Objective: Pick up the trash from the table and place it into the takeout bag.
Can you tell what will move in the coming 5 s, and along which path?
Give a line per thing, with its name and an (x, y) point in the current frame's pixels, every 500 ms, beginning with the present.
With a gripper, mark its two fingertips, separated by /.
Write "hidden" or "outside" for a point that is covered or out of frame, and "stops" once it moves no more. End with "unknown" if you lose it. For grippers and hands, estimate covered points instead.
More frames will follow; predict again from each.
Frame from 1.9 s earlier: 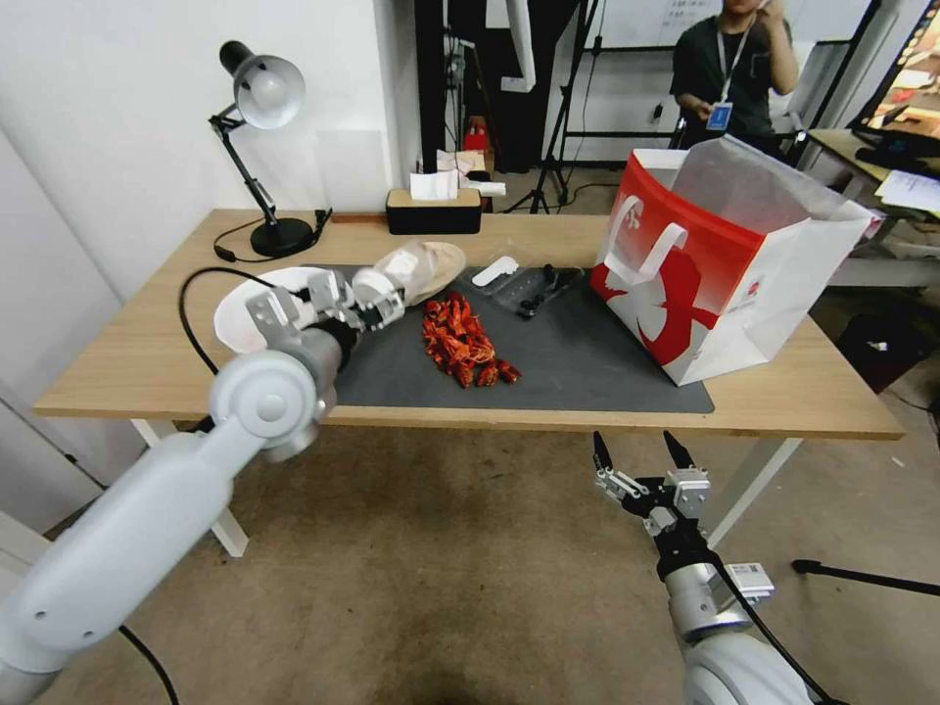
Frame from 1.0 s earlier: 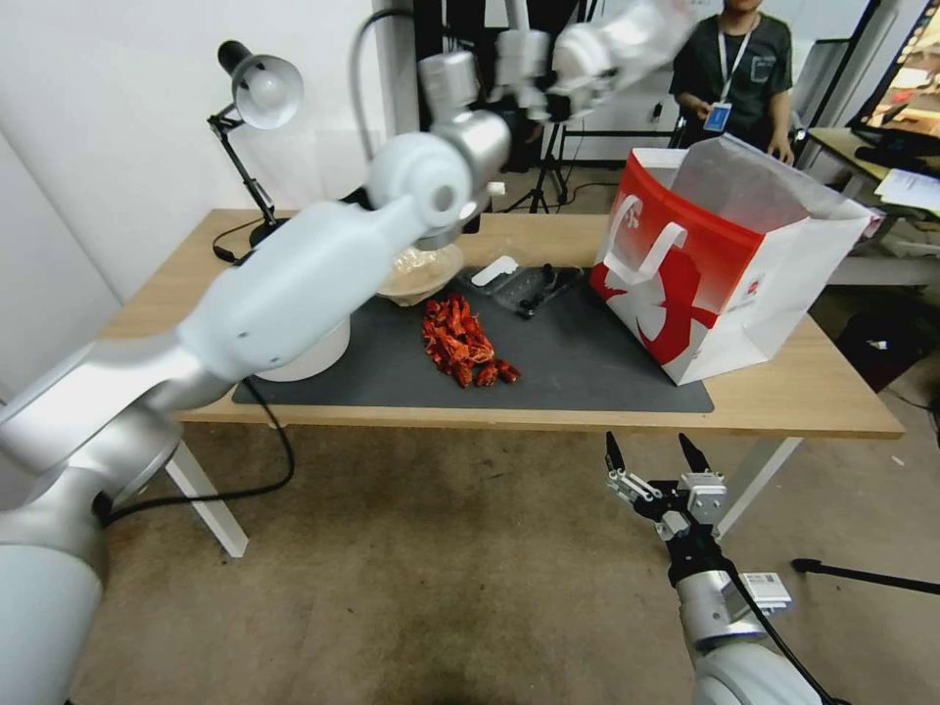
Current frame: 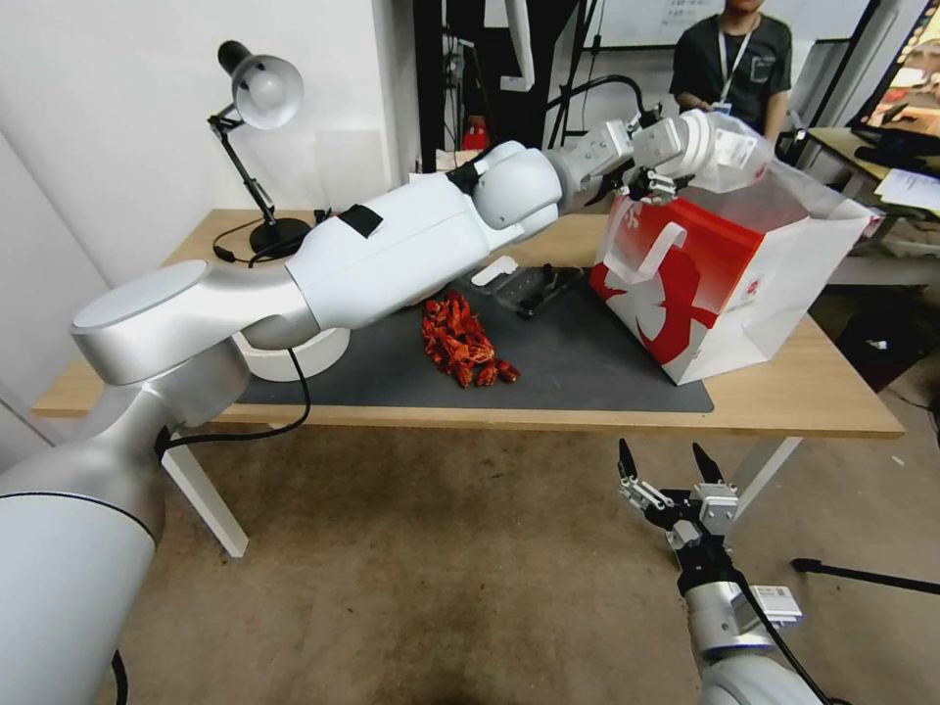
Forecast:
clear plastic cup with white lid: (724, 153) (732, 159) (720, 177) hidden hidden hidden hidden hidden hidden hidden hidden
robot's left gripper: (674, 122)/(696, 173) (675, 130)/(696, 181) (683, 123)/(707, 184) (673, 104)/(706, 175) (538, 144)/(590, 194) (373, 262)/(435, 287) (279, 392)/(349, 397) (267, 434)/(336, 435) (278, 435)/(346, 437) (269, 376)/(340, 382) (301, 232)/(361, 272)
robot's right gripper: (694, 445)/(623, 441) (691, 445)/(621, 441) (693, 444)/(623, 440) (689, 443)/(619, 439) (684, 441)/(615, 438) (675, 433)/(607, 431) (673, 436)/(604, 435) stops

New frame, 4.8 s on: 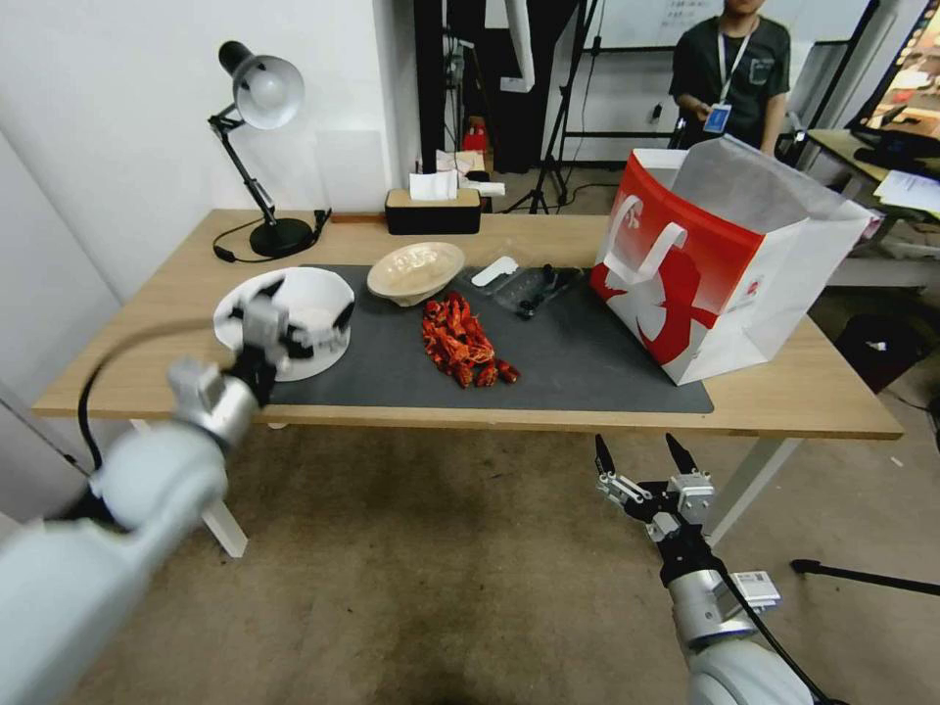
beige paper bowl: (416, 273) (416, 273) (416, 273) (416, 273) (417, 272) (432, 243) (486, 193) (645, 107) hidden hidden hidden
robot's left gripper: (288, 262)/(354, 289) (351, 230)/(397, 276) (403, 236)/(430, 287) (406, 249)/(427, 300) (405, 268)/(417, 299) (411, 287)/(412, 289) (477, 197)/(477, 197) (663, 145)/(663, 145) (743, 171)/(743, 171) (729, 160)/(746, 180) (628, 153)/(675, 191)
robot's right gripper: (667, 436)/(599, 437) (673, 434)/(603, 435) (691, 438)/(620, 436) (695, 439)/(624, 437) (697, 442)/(626, 439) (692, 443)/(621, 440) (693, 445)/(622, 442) (700, 453)/(628, 449) (710, 458)/(638, 451) (705, 456)/(634, 451) (704, 452)/(633, 447)

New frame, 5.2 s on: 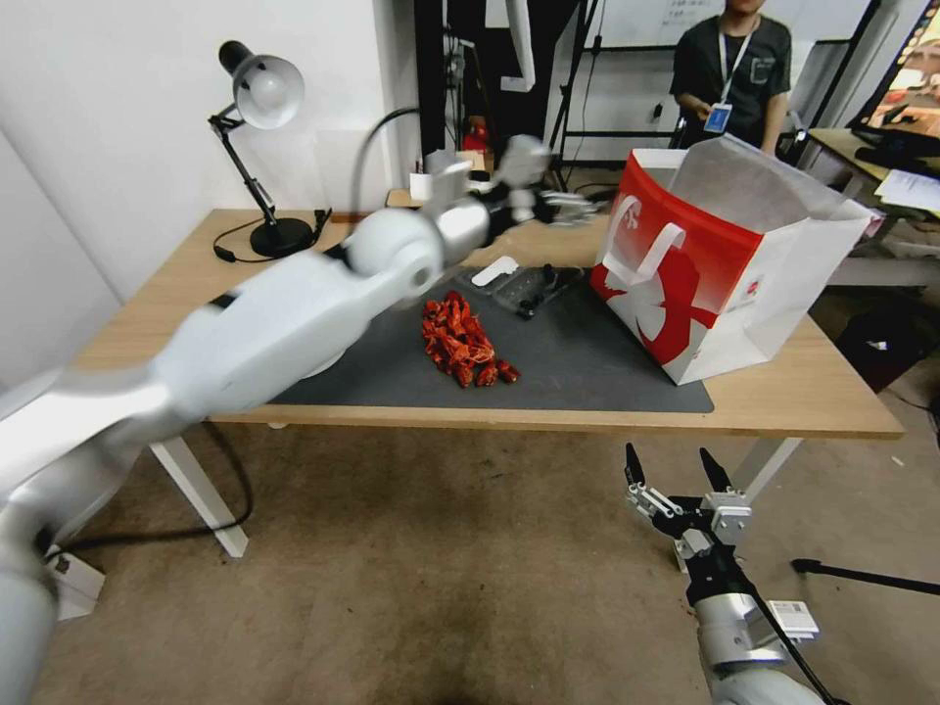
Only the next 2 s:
robot's left gripper: (543, 158)/(599, 189) (385, 263)/(440, 293) (280, 363)/(350, 375) (270, 421)/(338, 428) (276, 426)/(342, 432)
robot's right gripper: (700, 450)/(629, 446) (693, 446)/(623, 444) (688, 445)/(616, 445) (690, 434)/(617, 439) (683, 434)/(613, 440)

